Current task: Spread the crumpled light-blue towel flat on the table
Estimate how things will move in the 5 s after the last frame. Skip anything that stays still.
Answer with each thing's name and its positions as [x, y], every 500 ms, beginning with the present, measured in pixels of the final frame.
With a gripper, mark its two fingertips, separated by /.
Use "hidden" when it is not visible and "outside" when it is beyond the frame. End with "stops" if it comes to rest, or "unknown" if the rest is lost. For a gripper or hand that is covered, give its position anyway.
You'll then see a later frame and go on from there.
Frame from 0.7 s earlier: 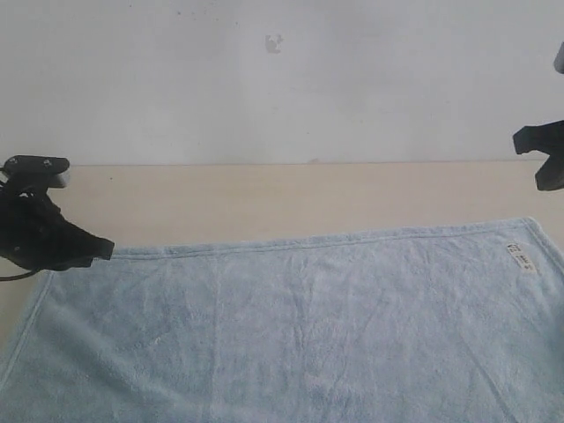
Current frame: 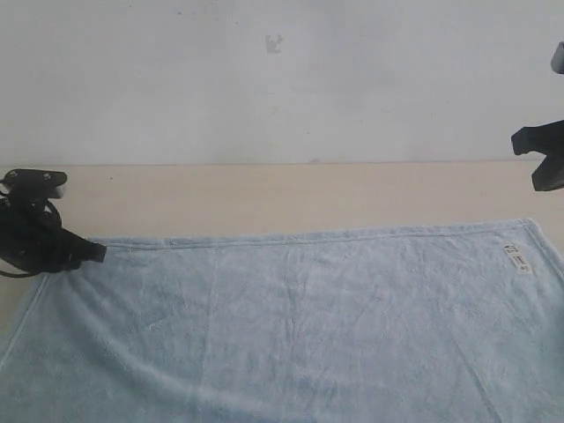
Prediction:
robot's left gripper: [69, 265]/[72, 266] [30, 206]/[36, 207] [22, 156]/[45, 155] outside/[22, 245] outside/[19, 230] outside/[21, 227] outside/[20, 213] outside outside outside outside
robot's right gripper: [537, 185]/[539, 185] [537, 186]/[539, 186] [505, 196]/[507, 196] [488, 241]/[490, 241] [484, 229]/[486, 229] [499, 228]/[501, 228] [506, 214]/[508, 214] [543, 93]/[545, 93] outside outside outside

